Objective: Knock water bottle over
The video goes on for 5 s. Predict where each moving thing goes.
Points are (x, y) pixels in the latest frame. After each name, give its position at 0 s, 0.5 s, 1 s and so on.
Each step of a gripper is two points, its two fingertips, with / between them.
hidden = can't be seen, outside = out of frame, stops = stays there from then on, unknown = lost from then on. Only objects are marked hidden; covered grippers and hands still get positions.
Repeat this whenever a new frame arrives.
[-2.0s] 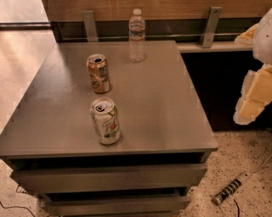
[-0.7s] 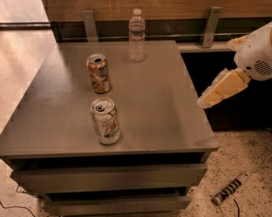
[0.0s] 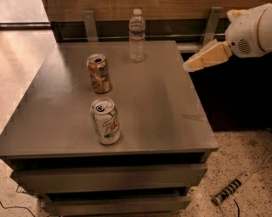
robot gripper with yellow fingers: (186, 67)/(229, 14) (180, 57)/(225, 9) (176, 52)/(221, 9) (168, 49)/(212, 13) (162, 48)/(202, 18) (157, 48)/(192, 23) (149, 47)/(179, 25) (140, 47)/(169, 25) (135, 46)/(162, 25) (129, 44)/(155, 24) (127, 40)/(144, 26)

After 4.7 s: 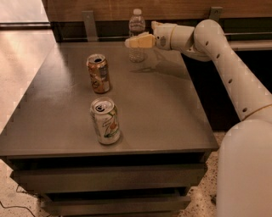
clear plastic water bottle: (137, 37) (136, 38) (135, 38) (134, 38) (133, 36) (136, 26) (143, 23) (152, 25) (159, 36) (153, 44) (147, 53)
robot gripper with yellow fingers: (127, 43)/(153, 24) (128, 38)/(140, 27) (128, 36)/(135, 29) (127, 36)/(134, 28) (126, 35)/(133, 27) (127, 28)/(134, 21) (133, 25)/(140, 18) (141, 27)/(146, 20) (147, 36)/(152, 29) (142, 45)/(147, 38) (136, 54)/(142, 47)

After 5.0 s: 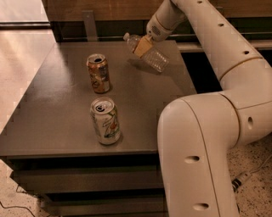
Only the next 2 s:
clear plastic water bottle: (147, 53) (143, 55) (139, 57) stops
robot gripper with yellow fingers: (136, 54)/(142, 47) (133, 57)/(138, 50) (129, 61)/(135, 53) (128, 62)/(134, 54) (127, 63)/(133, 55)

